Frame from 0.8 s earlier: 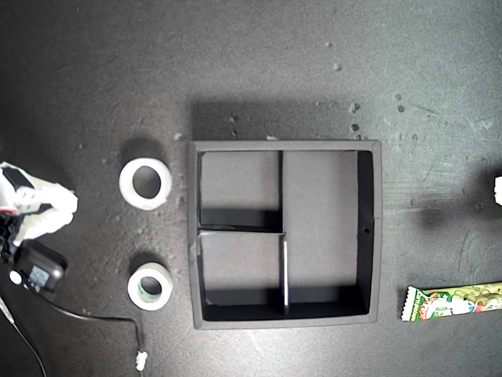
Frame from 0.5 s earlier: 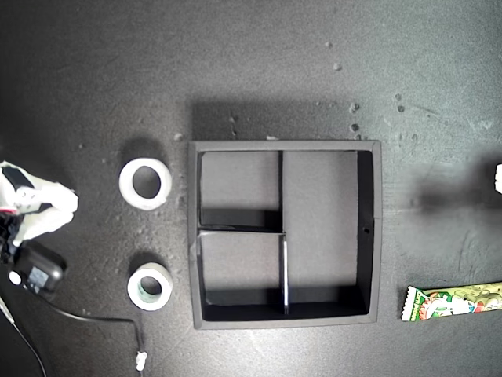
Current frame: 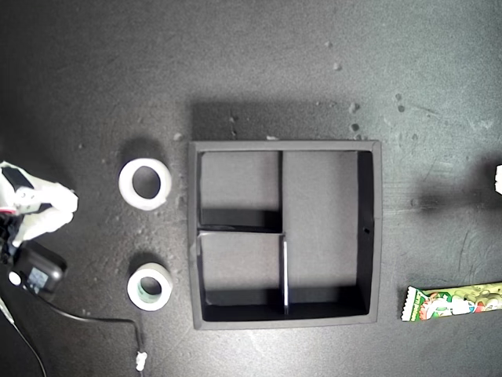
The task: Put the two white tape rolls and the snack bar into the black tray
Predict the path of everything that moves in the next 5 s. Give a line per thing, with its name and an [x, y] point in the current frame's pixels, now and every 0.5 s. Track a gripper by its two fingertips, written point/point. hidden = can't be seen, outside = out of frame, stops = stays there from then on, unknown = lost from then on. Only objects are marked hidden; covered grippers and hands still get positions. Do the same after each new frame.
white tape roll: [145, 184] [145, 184] [145, 184] [145, 184] [145, 184] [140, 174] [195, 181] [229, 191] [225, 201] [234, 197] [234, 197]
green wrapped snack bar: [478, 299] [478, 299] [478, 299] [478, 299] [478, 299] [478, 299] [478, 299] [478, 299] [478, 299] [481, 303] [490, 310]
black divided tray: [285, 233] [285, 233] [285, 233] [285, 233] [285, 233] [285, 233] [287, 232] [287, 230] [282, 229] [276, 226] [276, 226]
left gripper: [76, 201]/[72, 214] [77, 194]/[74, 209] [92, 186]/[86, 210] [127, 185]/[107, 212] [148, 187]/[119, 200] [142, 170]/[129, 179] [191, 182]/[178, 189] [222, 194]/[209, 201] [225, 196]/[206, 209] [224, 192]/[190, 220] [138, 270]/[116, 291]
right gripper: [497, 172]/[496, 186] [487, 165]/[485, 180] [478, 162]/[475, 177] [477, 161]/[472, 176] [486, 186]/[481, 202] [472, 262]/[495, 269] [444, 285]/[467, 325] [438, 296]/[454, 359] [465, 281]/[468, 343] [473, 272]/[473, 319] [485, 301]/[482, 318]

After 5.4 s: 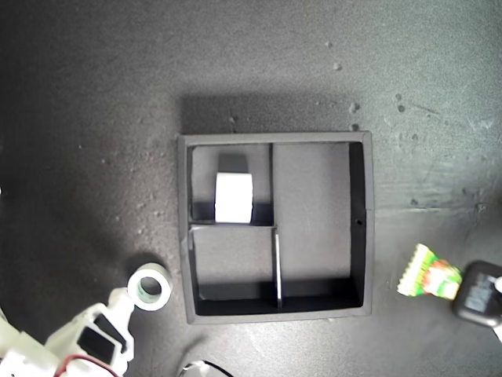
white tape roll: [150, 287] [151, 287] [152, 287] [153, 286] [155, 282] [183, 280] [211, 277] [228, 276] stops
green wrapped snack bar: [478, 289] [393, 254] [361, 247] [342, 225] [315, 191] [314, 198] [313, 206] [313, 210] stops
left gripper: [123, 291]/[115, 303] [133, 273]/[118, 292] [148, 287]/[131, 300] [154, 287]/[141, 299] [158, 280]/[145, 292] [134, 240]/[122, 257] [109, 200]/[99, 221] [90, 183]/[82, 204] [84, 193]/[79, 209] [84, 190]/[79, 204] [80, 184]/[75, 199]
right gripper: [478, 280]/[475, 297] [381, 241]/[399, 258] [335, 254]/[358, 259] [316, 227]/[341, 233] [288, 185]/[318, 192] outside outside outside outside [488, 182]/[488, 196] [497, 167]/[497, 181]

